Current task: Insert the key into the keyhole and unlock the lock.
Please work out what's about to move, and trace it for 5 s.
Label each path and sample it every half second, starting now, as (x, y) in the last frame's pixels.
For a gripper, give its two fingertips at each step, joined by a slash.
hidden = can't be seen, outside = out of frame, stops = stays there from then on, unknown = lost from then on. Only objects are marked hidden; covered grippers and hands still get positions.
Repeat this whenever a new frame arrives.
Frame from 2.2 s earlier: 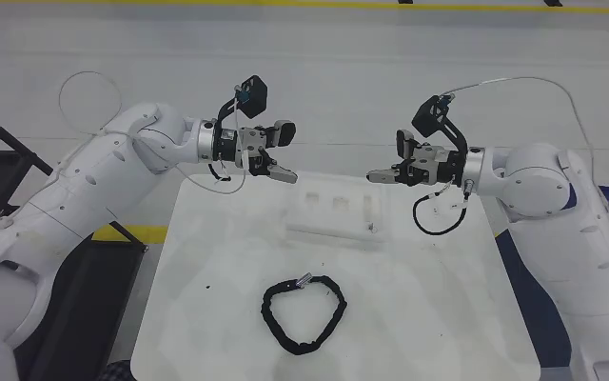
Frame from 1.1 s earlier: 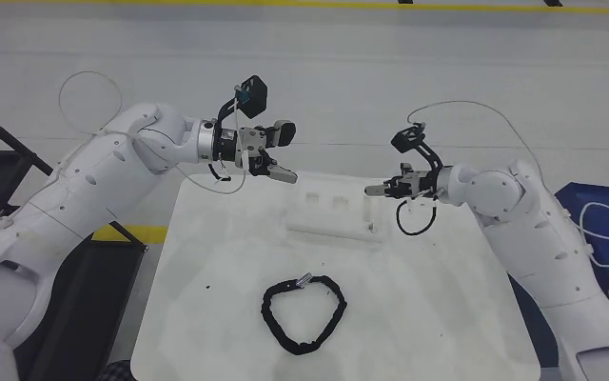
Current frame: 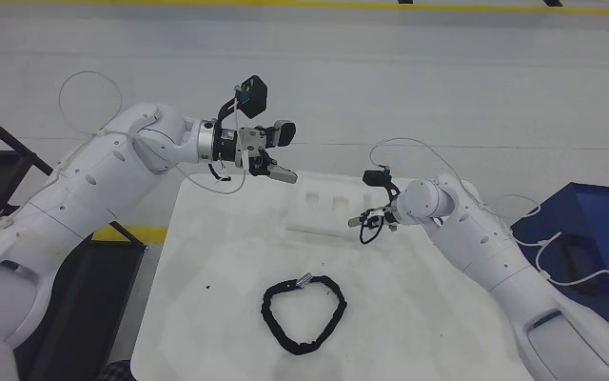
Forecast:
small silver key: (371, 228) (371, 228) (371, 228) hidden hidden hidden hidden (364, 205) (375, 198) (392, 187) (393, 186)
robot's right gripper: (346, 223)/(388, 222) (346, 223)/(387, 222) (340, 225)/(384, 227) (352, 226)/(376, 227) (358, 227)/(374, 228) (364, 228)/(372, 229) (368, 226)/(369, 226) (363, 213)/(364, 213) (364, 207)/(365, 207) (392, 188)/(393, 188) (393, 188)/(394, 188)

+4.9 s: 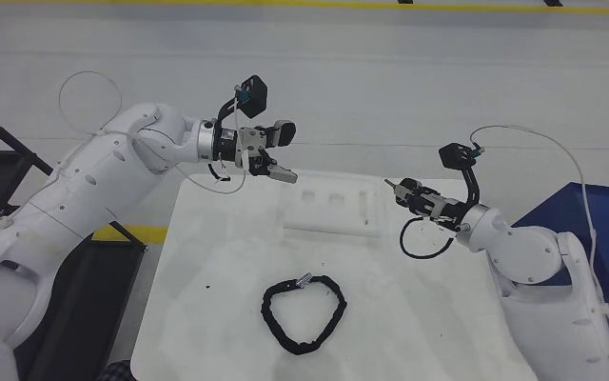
small silver key: (393, 186) (393, 186) (393, 186) (393, 186) (393, 186) (393, 186) (393, 186) (393, 186) (393, 186) (392, 187) (377, 213)
black chain lock: (304, 313) (304, 313) (304, 313) (304, 313) (304, 313) (304, 313) (304, 313) (304, 313) (304, 313) (305, 301) (300, 276)
robot's left gripper: (295, 131)/(296, 182) (301, 154)/(302, 208) (301, 203)/(302, 257) (303, 235)/(296, 287) (303, 234)/(297, 286) (294, 246)/(306, 297) (292, 259)/(305, 311) (298, 263)/(308, 299) (306, 278)/(307, 281) (312, 260)/(313, 262) (311, 248)/(311, 250)
robot's right gripper: (393, 188)/(394, 188) (393, 188)/(394, 188) (393, 188)/(394, 188) (393, 188)/(394, 188) (393, 188)/(394, 188) (393, 188)/(394, 188) (393, 188)/(394, 188) (393, 188)/(394, 188) (393, 188)/(394, 188) (393, 188)/(394, 188) (379, 209)/(379, 209)

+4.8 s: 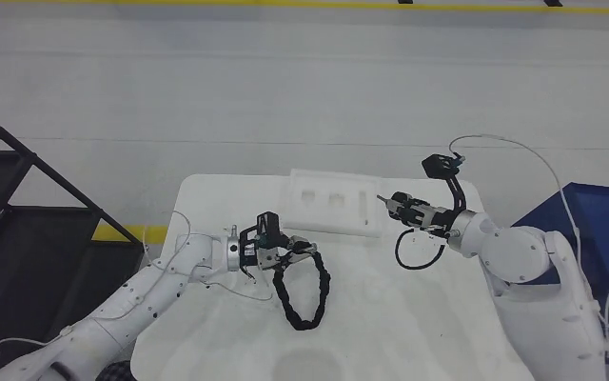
small silver key: (386, 201) (364, 231) (355, 242) (352, 249) (350, 255) (349, 246) (344, 245) (345, 241) (345, 239) (344, 242) (342, 243)
black chain lock: (302, 285) (297, 263) (295, 251) (303, 250) (312, 248) (318, 248) stops
robot's left gripper: (311, 248)/(312, 250) (312, 246)/(312, 248) (308, 235)/(308, 237) (309, 236)/(309, 238) (323, 231)/(322, 233) (329, 233)/(328, 235) stops
robot's right gripper: (385, 202)/(386, 202) (361, 234)/(361, 234) (355, 244)/(356, 243) (353, 246)/(353, 246) (348, 257)/(349, 256) (350, 248)/(350, 247) (344, 246)/(345, 245) (345, 243)/(346, 242) (344, 242)/(345, 241) stops

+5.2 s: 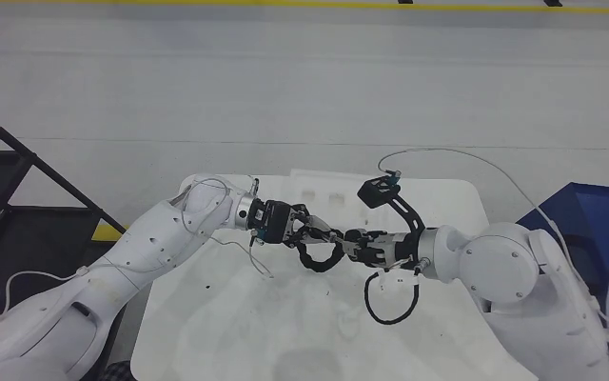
small silver key: (342, 242) (340, 242) (337, 242) (335, 242) (333, 240) (331, 260) (334, 303) (349, 307) stops
black chain lock: (320, 249) (320, 248) (320, 248) (321, 248) (322, 251) (322, 254) (320, 249) (312, 248) (301, 248) (295, 247) (291, 245)
robot's left gripper: (331, 235)/(331, 237) (332, 235)/(331, 237) (333, 236)/(333, 238) (335, 237)/(335, 239) (337, 239)/(336, 240) (334, 236)/(334, 238) (331, 228)/(331, 229) (320, 222)/(320, 224) (304, 224)/(304, 226) (292, 217)/(292, 219) (292, 217)/(292, 219)
robot's right gripper: (341, 246)/(341, 245) (339, 247)/(340, 247) (337, 247)/(338, 247) (336, 246)/(337, 246) (335, 245)/(335, 245) (327, 236)/(343, 231) (326, 228)/(364, 211) (347, 254)/(379, 215) (351, 294)/(379, 249) (350, 300)/(377, 255) (350, 324)/(365, 270)

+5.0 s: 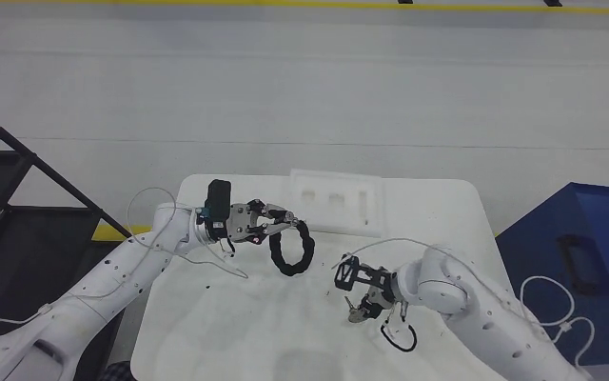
small silver key: (352, 308) (352, 308) hidden hidden hidden (358, 247) (368, 220) (371, 214) (366, 217) (358, 222) (358, 222)
robot's right gripper: (350, 324)/(365, 270) (353, 344)/(358, 290) (351, 331)/(352, 304) (351, 314)/(351, 314) (346, 292)/(346, 291) (359, 242)/(359, 241) (371, 215)/(372, 214) (372, 207)/(372, 206) (369, 208)/(370, 208) (366, 206)/(366, 206) (356, 224)/(361, 214)

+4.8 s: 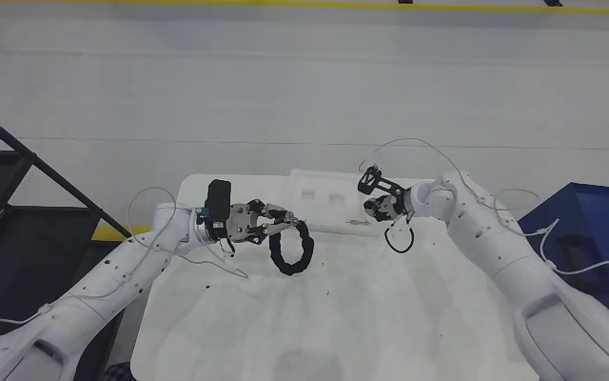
small silver key: (358, 222) (358, 222) (358, 222) (357, 222) (356, 222) (356, 221) (356, 221) (355, 219) (353, 213) (346, 201) (344, 201)
robot's right gripper: (364, 213)/(364, 212) (352, 228)/(358, 215) (347, 227)/(353, 215) (349, 222)/(350, 219) (350, 218)/(350, 218) (344, 223)/(348, 215) (342, 228)/(350, 216) (346, 225)/(348, 222) (349, 215)/(350, 214) (345, 203)/(345, 202) (341, 199)/(341, 198)

